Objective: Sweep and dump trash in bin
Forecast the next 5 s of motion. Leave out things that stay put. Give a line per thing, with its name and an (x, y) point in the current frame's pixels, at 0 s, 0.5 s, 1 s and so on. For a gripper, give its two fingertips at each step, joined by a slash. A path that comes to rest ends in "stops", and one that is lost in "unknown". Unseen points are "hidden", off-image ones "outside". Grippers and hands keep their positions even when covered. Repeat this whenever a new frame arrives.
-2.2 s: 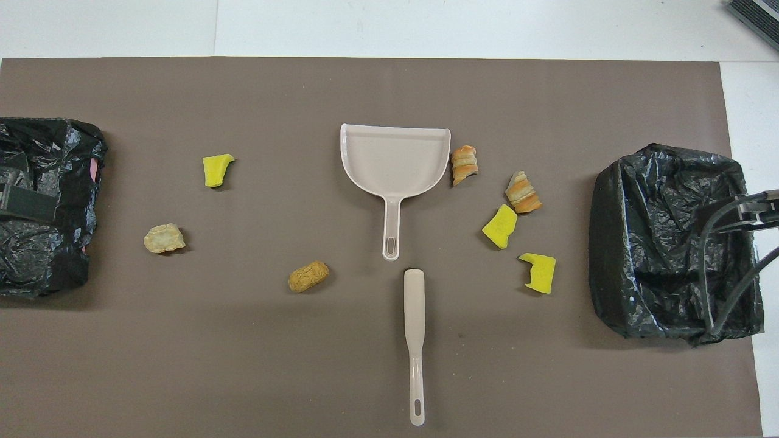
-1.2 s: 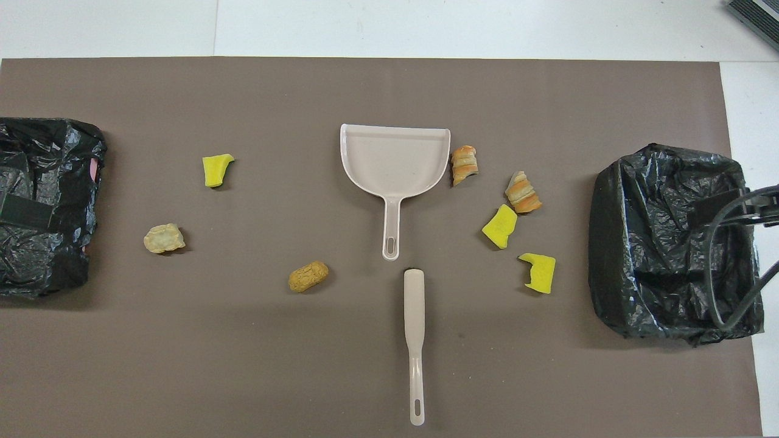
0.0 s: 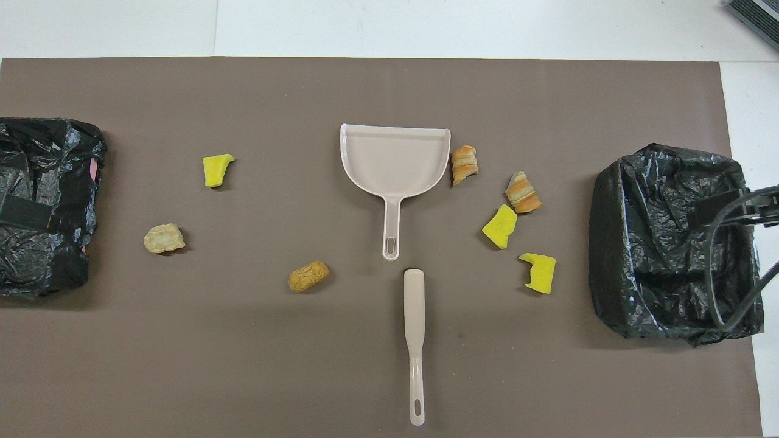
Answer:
beige dustpan: (394, 168) (394, 168) (394, 168) (394, 168) (394, 168) (394, 168) (394, 168) (394, 168) (394, 168) (380, 162) (363, 157)
beige hand brush: (415, 342) (415, 342) (415, 342) (415, 342) (415, 342) (415, 342) (415, 342) (416, 342) (414, 340) (355, 312) (279, 277)
robot's left gripper: (55, 225)/outside (54, 225)/outside (55, 225)/outside (108, 226)/(42, 216) (250, 269)/(198, 253) (371, 318)/(323, 304) (434, 367)/(388, 355) (442, 379)/(397, 368) (420, 371)/(408, 368) (372, 355)/(358, 354) (284, 307)/(270, 307)
robot's right gripper: (763, 217)/(694, 220) (763, 217)/(694, 220) (763, 217)/(694, 220) (763, 217)/(694, 220) (762, 216)/(692, 220) (702, 188)/(640, 194) (627, 161)/(575, 166) (558, 157)/(508, 150) (488, 173)/(441, 159) (446, 192)/(400, 180) (440, 199)/(395, 189)

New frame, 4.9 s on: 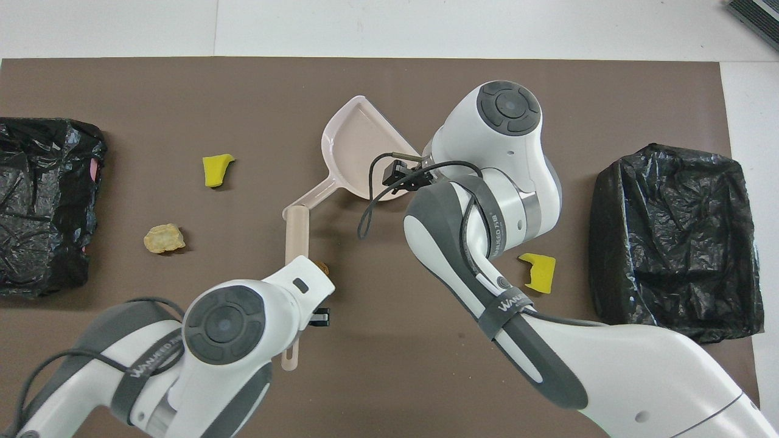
beige dustpan: (364, 156) (359, 161) (359, 161) (381, 164) (382, 167) (383, 167) (383, 167) (385, 168) (396, 174) (407, 185) (434, 243)
beige hand brush: (295, 283) (233, 256) (229, 229) (295, 252) (289, 257) (194, 220) (173, 193) (212, 224) (226, 246) (195, 238) (116, 256)
yellow sponge piece: (217, 169) (217, 169) (217, 169) (217, 169) (217, 169) (217, 169) (217, 169) (265, 207) (292, 232) stops
striped croissant piece: hidden hidden hidden hidden hidden (466, 162) (466, 162) (466, 162) (496, 188) hidden hidden
robot's left gripper: (306, 316)/(292, 316) (242, 289)/(227, 288) (232, 262)/(218, 260) (291, 282)/(278, 277) (289, 289)/(276, 285) (199, 253)/(185, 251) (171, 219)/(158, 215) (203, 255)/(193, 247) (212, 278)/(202, 270) (139, 267)/(124, 265) (122, 291)/(108, 293)
robot's right gripper: (440, 199)/(395, 188) (437, 201)/(393, 186) (421, 195)/(382, 169) (382, 197)/(350, 162) (386, 200)/(351, 167) (389, 220)/(351, 192) (384, 241)/(348, 215) (372, 230)/(354, 218) (380, 229)/(366, 222) (450, 238)/(431, 235) (463, 264)/(445, 267)

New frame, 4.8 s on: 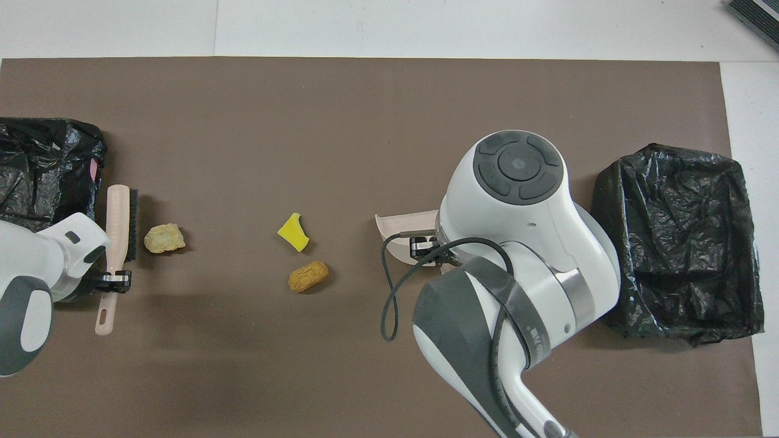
beige dustpan: (433, 247) (435, 237) (419, 244) (393, 241) (381, 240) (380, 241) stops
beige hand brush: (114, 254) (118, 259) (169, 260) (221, 259) (245, 259) (248, 268) (252, 281) (262, 287) (306, 291) (339, 288) (296, 270)
yellow sponge piece: (293, 232) (293, 232) (295, 233) (303, 233) (307, 234) (311, 236) (316, 239) (318, 240) (347, 234) (389, 230) (389, 230)
pale bread piece: (164, 238) (164, 238) (204, 233) (256, 231) (279, 230) (284, 230) (291, 231) (291, 231) (319, 226) (363, 219) (364, 219)
brown oval nugget: (308, 276) (308, 276) (308, 276) (308, 276) (308, 276) (308, 276) (308, 276) (308, 276) (333, 268) (366, 264) (367, 265)
robot's left gripper: (123, 285)/(109, 286) (138, 293)/(125, 294) (204, 286)/(191, 284) (248, 291)/(236, 289) (252, 292)/(240, 290) (281, 302)/(268, 302) (274, 308)/(262, 311) (288, 315)/(276, 319) (338, 321)/(325, 323) (350, 314)/(337, 313) (311, 290)/(298, 291)
robot's right gripper: (457, 257)/(438, 257) (472, 274)/(456, 282) (473, 258)/(467, 273) (452, 242)/(450, 257) (457, 221)/(451, 263) (453, 232)/(450, 259) (447, 241)/(446, 255) stops

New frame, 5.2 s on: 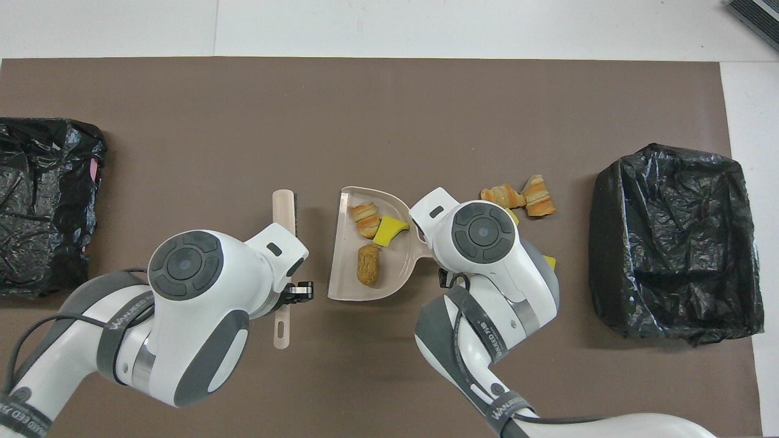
beige dustpan: (376, 245) (379, 246) (403, 220) (497, 204) (710, 223) (772, 226) (772, 218) (774, 210) (777, 199) (778, 195) (778, 202)
beige hand brush: (282, 264) (276, 270) (276, 270) (297, 301) (346, 364) stops
yellow sponge piece: (389, 230) (393, 231) (419, 205) (510, 188) (717, 210) (775, 214) (759, 206) (753, 198) (750, 187) (753, 186) (752, 200)
pale bread piece: (364, 219) (368, 220) (391, 194) (479, 175) (681, 195) (741, 199) (702, 194) (651, 201) stops
brown oval nugget: (368, 265) (371, 265) (393, 241) (482, 226) (692, 251) (751, 254) (734, 246) (719, 239) (676, 228) (673, 234) (674, 235)
robot's left gripper: (295, 296)/(281, 297) (288, 302)/(274, 303) (294, 310)/(280, 312) (334, 364)/(321, 366) (359, 396)/(346, 398) (356, 391)/(343, 394) (357, 350)/(312, 362) (289, 278)/(238, 286) (205, 230)/(151, 229) (115, 213)/(54, 211) (90, 208)/(23, 205)
robot's right gripper: (444, 242)/(443, 257) (450, 242)/(448, 257) (518, 210)/(516, 227) (674, 216)/(670, 235) outside outside outside outside outside outside outside

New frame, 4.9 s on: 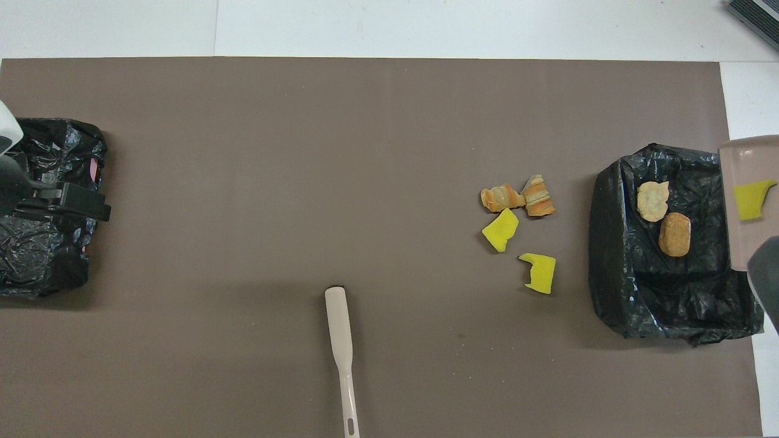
beige dustpan: (778, 202) (777, 204) (774, 196) (771, 205) (770, 202) (727, 164) (678, 136) (577, 126) (478, 129) (393, 144) (345, 164)
yellow sponge piece: (753, 200) (736, 206) (733, 200) (716, 201) (702, 202) (705, 204) (707, 204) hidden (707, 204) stops
robot's left gripper: (90, 208)/(23, 205) (87, 208)/(20, 205) (84, 213)/(14, 209) (71, 212)/(0, 210) stops
robot's right gripper: outside outside outside outside outside outside (775, 164)/(761, 184) (583, 188)/(565, 199) (462, 198)/(446, 201) (369, 209)/(354, 208) (348, 228)/(333, 228)

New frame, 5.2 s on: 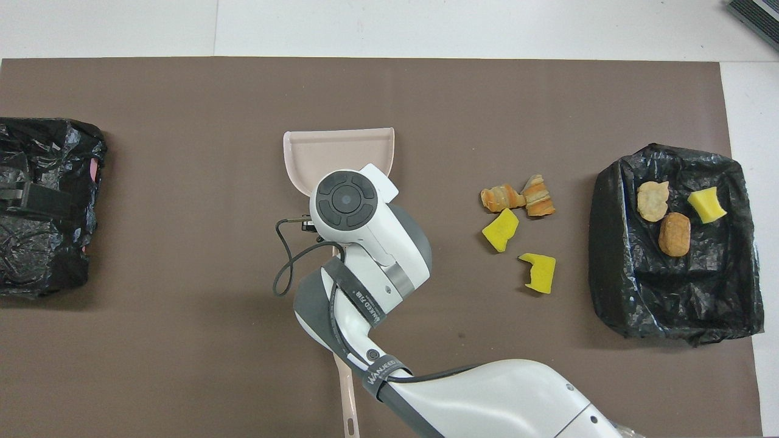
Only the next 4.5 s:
beige hand brush: (343, 359) (343, 359) (343, 359) (343, 359) (343, 359) (343, 359) (345, 358) (413, 344) (507, 296) (564, 241)
robot's left gripper: (69, 212)/outside (69, 212)/outside (69, 212)/outside (69, 212)/outside (67, 212)/outside (141, 207)/(74, 197) (169, 204)/(105, 193) (183, 198)/(121, 186) (273, 200)/(220, 184) (346, 208)/(299, 197)
robot's right gripper: (352, 226)/(330, 226) (375, 231)/(326, 231) (381, 308)/(325, 310) (378, 377)/(328, 384) (374, 404)/(327, 412) (362, 408)/(338, 412) (356, 408)/(342, 409) (426, 405)/(410, 405) (568, 327)/(552, 326) (591, 250)/(576, 252)

